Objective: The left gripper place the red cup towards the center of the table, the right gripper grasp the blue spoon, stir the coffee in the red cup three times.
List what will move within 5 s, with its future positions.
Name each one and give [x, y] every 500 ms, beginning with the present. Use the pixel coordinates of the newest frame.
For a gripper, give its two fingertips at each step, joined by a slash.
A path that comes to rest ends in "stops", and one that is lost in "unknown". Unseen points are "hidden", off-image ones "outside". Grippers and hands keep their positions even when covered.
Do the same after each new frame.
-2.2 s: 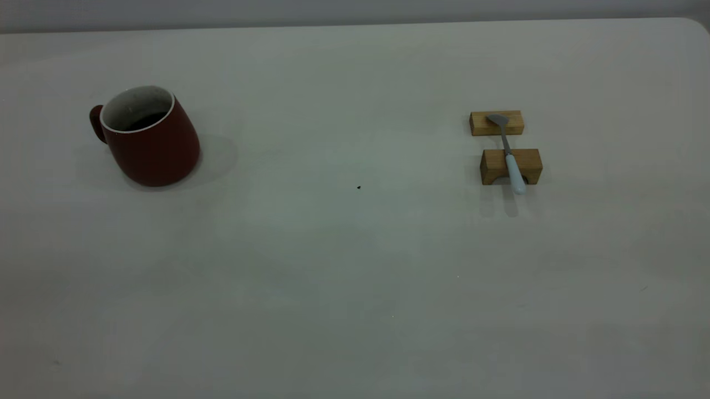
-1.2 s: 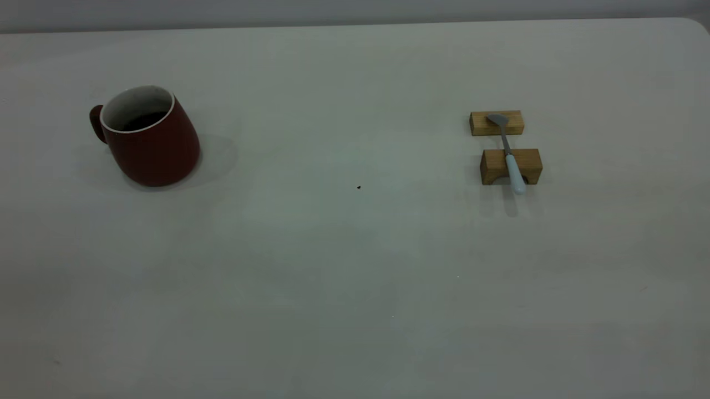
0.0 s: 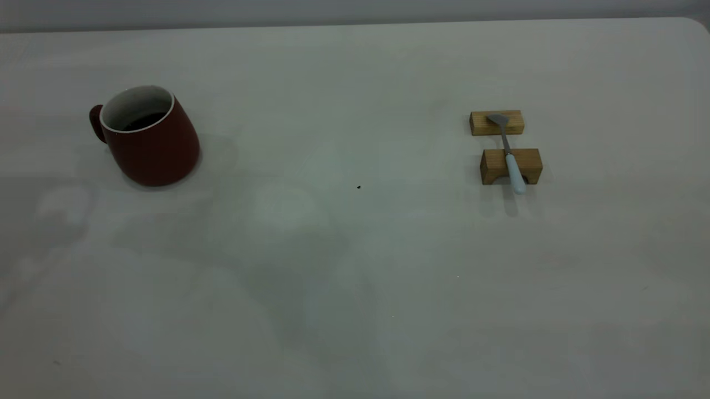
red cup of coffee: [150, 135] [150, 135] [150, 135] [153, 136] [161, 138] [166, 140] [171, 142] [171, 142] [171, 142] [192, 142] [227, 142]
robot's left gripper: outside [23, 54]/[55, 62] [78, 59]/[86, 73] [99, 95]/[98, 111] [121, 99]/[117, 115] [123, 97]/[120, 112] [120, 83]/[117, 99] [120, 83]/[105, 104] [137, 86]/[115, 108] [138, 102]/[115, 124] [159, 121]/[138, 142]

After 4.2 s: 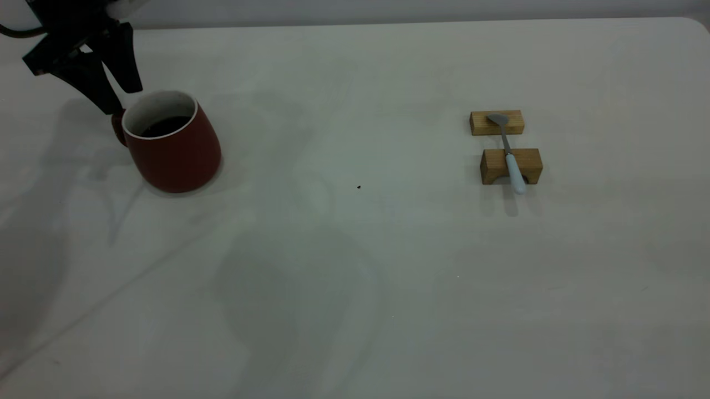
red cup of coffee: [171, 142] [206, 142] [241, 143] [284, 146] [310, 151] stops
robot's left gripper: [134, 88]/[112, 110] [142, 111]/[119, 132] [169, 127]/[156, 146] [247, 132]/[237, 151] [278, 134]/[268, 154] [269, 55]/[266, 77] outside outside outside outside outside

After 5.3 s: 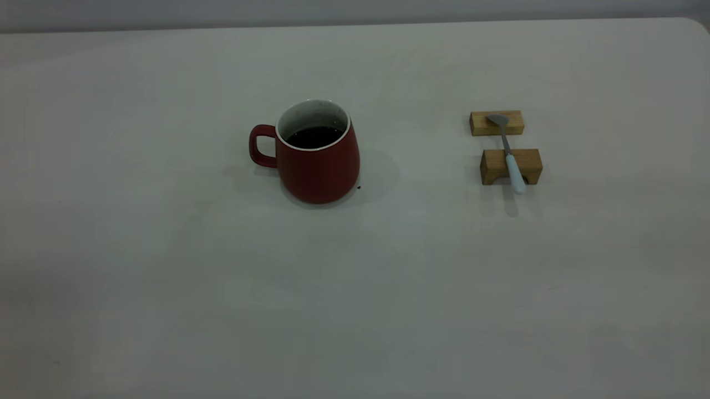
blue-handled spoon: [508, 154] [508, 154] [508, 154] [508, 154] [508, 154] [508, 154] [510, 154] [518, 149] [488, 102] [380, 85] [338, 78]
robot's right gripper: outside outside [683, 25]/outside [518, 95]/[564, 108] [495, 157]/[541, 159] [497, 177]/[542, 175] [496, 196]/[539, 195] [513, 196]/[523, 196] [482, 133]/[493, 136] [279, 51]/[286, 65] outside/[264, 9]

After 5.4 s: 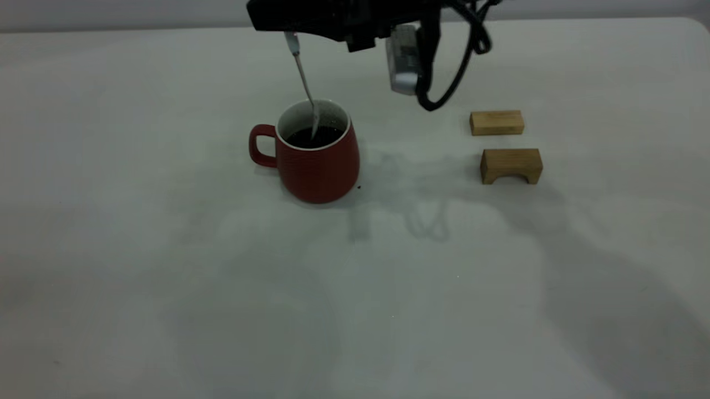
blue-handled spoon: [302, 72] [303, 99] [311, 118] [331, 112] [305, 106] [319, 115] [310, 120] [330, 128] [301, 127] stops
robot's right gripper: [258, 7]/[257, 14] [281, 45]/[280, 52] [262, 65]/[261, 72] [296, 73]/[295, 79] [272, 57]/[272, 64] [274, 82]/[273, 89] [295, 62]/[294, 69] [297, 83]/[295, 90] [293, 74]/[315, 124] [412, 69]/[442, 83] outside

